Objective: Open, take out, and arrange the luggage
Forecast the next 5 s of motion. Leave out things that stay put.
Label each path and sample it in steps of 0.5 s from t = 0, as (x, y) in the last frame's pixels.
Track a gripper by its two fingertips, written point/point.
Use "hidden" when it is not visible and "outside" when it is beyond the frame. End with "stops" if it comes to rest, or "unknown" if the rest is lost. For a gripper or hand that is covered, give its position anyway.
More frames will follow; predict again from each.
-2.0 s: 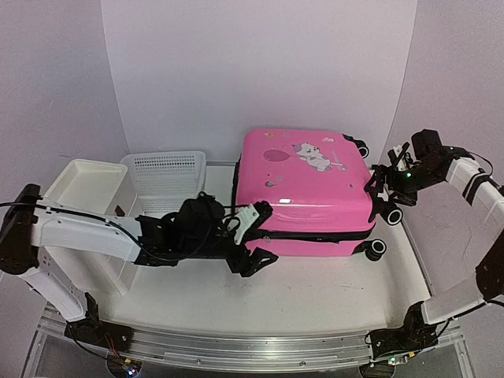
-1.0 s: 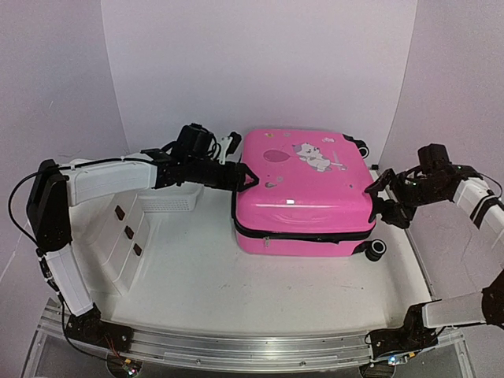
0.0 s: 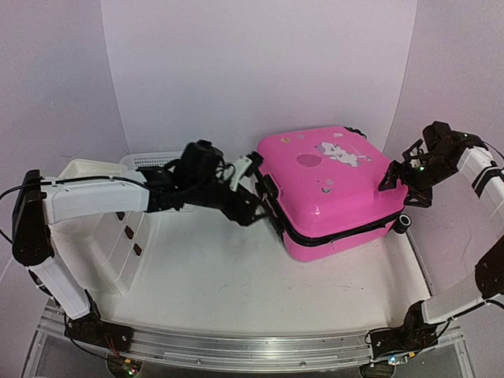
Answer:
pink hard-shell suitcase: (328, 191) (328, 191) (328, 191) (328, 191) (329, 194) (319, 209) (303, 233) (299, 242) (302, 235) (309, 220) (310, 220)
robot's left gripper: (254, 199)/(273, 214) (238, 143)/(257, 150) (256, 127)/(273, 131) (264, 138)/(278, 143) (262, 143)/(275, 149) (244, 162)/(260, 170) (222, 196)/(239, 205) (209, 190)/(231, 196) (226, 198)/(242, 198) (259, 163)/(273, 161) (229, 174)/(249, 184)
robot's right gripper: (379, 188)/(404, 203) (350, 192)/(377, 204) (382, 171)/(404, 194) (384, 143)/(404, 162) (357, 142)/(373, 156) (339, 154)/(354, 159) (325, 173)/(350, 177) (376, 215)/(405, 228) (365, 207)/(386, 229) (365, 171)/(382, 192) (368, 184)/(392, 199)

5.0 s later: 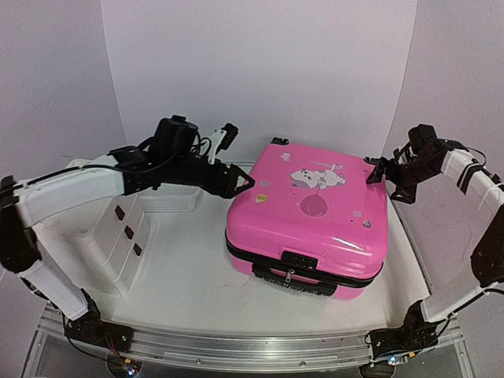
pink hard-shell suitcase: (310, 220) (310, 220) (311, 212) (311, 211) (311, 211) (311, 211) (311, 210) stops
robot's left gripper: (233, 174)/(253, 182) (229, 259)/(238, 267) (245, 232)/(253, 236) (257, 258)/(267, 272) (271, 255)/(277, 269) (275, 250)/(282, 261) (284, 255)/(288, 262) (285, 255)/(289, 260) (285, 249)/(286, 250) (278, 246)/(284, 249) (270, 244)/(283, 250)
robot's right gripper: (368, 182)/(391, 197) (366, 211)/(394, 221) (364, 219)/(390, 231) stops

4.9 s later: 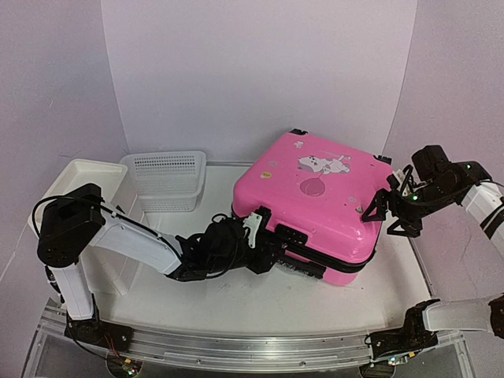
robot's left gripper: (270, 244)/(283, 250) (272, 245)/(286, 252) (275, 244)/(290, 251) (284, 243)/(291, 246) (289, 240)/(289, 240) (277, 244)/(286, 250) (279, 239)/(291, 245) (285, 248)/(295, 255) (293, 246)/(299, 251) (297, 245)/(303, 249) (289, 245)/(297, 248)

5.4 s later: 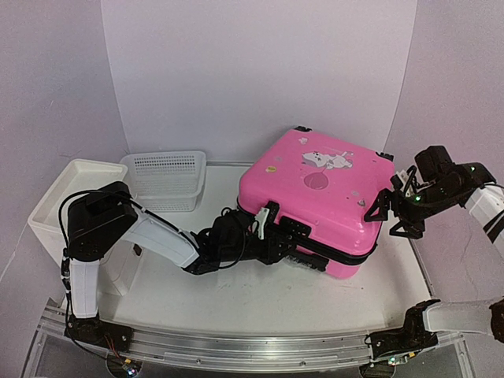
pink hard-shell suitcase: (316, 202) (315, 201) (314, 201) (314, 201) (314, 201) (314, 200) (313, 200) (313, 200) (317, 201) (320, 200) (342, 203)
robot's left gripper: (288, 242)/(294, 244) (286, 241)/(287, 242) (283, 240)/(284, 240) (281, 241)/(281, 241) (277, 238)/(277, 238) (276, 237)/(276, 237) (269, 236)/(269, 236) (255, 230)/(256, 230) (233, 215)/(234, 215) (239, 205)/(239, 205) (268, 233)/(268, 233)
robot's right gripper: (366, 218)/(390, 232) (366, 219)/(391, 233) (375, 217)/(397, 223) (328, 256)/(345, 235) (297, 271)/(303, 247) (277, 263)/(282, 242) (280, 259)/(286, 240) (285, 250)/(287, 241) (300, 252)/(301, 249) (323, 267)/(341, 248) (350, 212)/(384, 202)

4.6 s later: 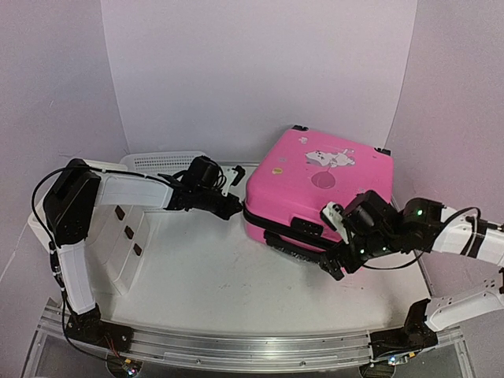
pink hard-shell suitcase: (320, 200) (351, 205) (354, 211) (354, 211) (354, 211) (354, 211) (335, 211) (327, 211) (324, 211) (320, 208) (322, 208)
robot's left gripper: (242, 209)/(242, 209) (284, 248)/(284, 248) (302, 262)/(302, 262) (301, 263)/(301, 263) (283, 235)/(283, 235) (273, 185)/(274, 185) (250, 203)/(251, 204) (281, 248)/(281, 248) (275, 249)/(275, 249) (243, 220)/(243, 220) (235, 190)/(235, 190)
robot's right gripper: (322, 265)/(348, 245) (361, 204)/(396, 198) (324, 197)/(356, 187) (298, 193)/(328, 178) (298, 195)/(325, 184) (302, 221)/(333, 202) (337, 246)/(369, 229) (343, 245)/(375, 227) (300, 226)/(325, 201) (290, 221)/(317, 198) (298, 219)/(325, 199)

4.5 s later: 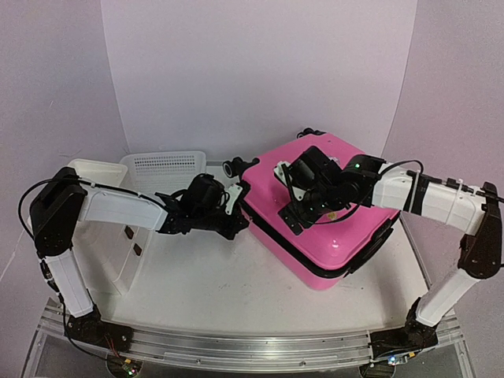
pink hard-shell suitcase: (320, 208) (322, 208) (323, 208) (325, 209) (338, 210) (339, 210) (340, 210) (342, 210) (346, 211) (352, 215) (356, 220)
robot's left gripper: (246, 223)/(246, 223) (234, 190)/(235, 190) (235, 198)/(236, 198) (246, 217)/(246, 217) (260, 240)/(260, 241) (262, 242)/(262, 242) (265, 241)/(265, 241) (262, 239)/(262, 239) (261, 234)/(262, 234) (277, 232)/(278, 232) (279, 212)/(280, 212)
robot's right gripper: (290, 221)/(316, 198) (297, 219)/(324, 199) (334, 231)/(366, 221) (364, 239)/(396, 236) (353, 225)/(379, 209) (278, 228)/(287, 197) (257, 230)/(262, 201) (257, 218)/(261, 204) (264, 220)/(267, 206) (290, 243)/(289, 228) (330, 272)/(324, 256)

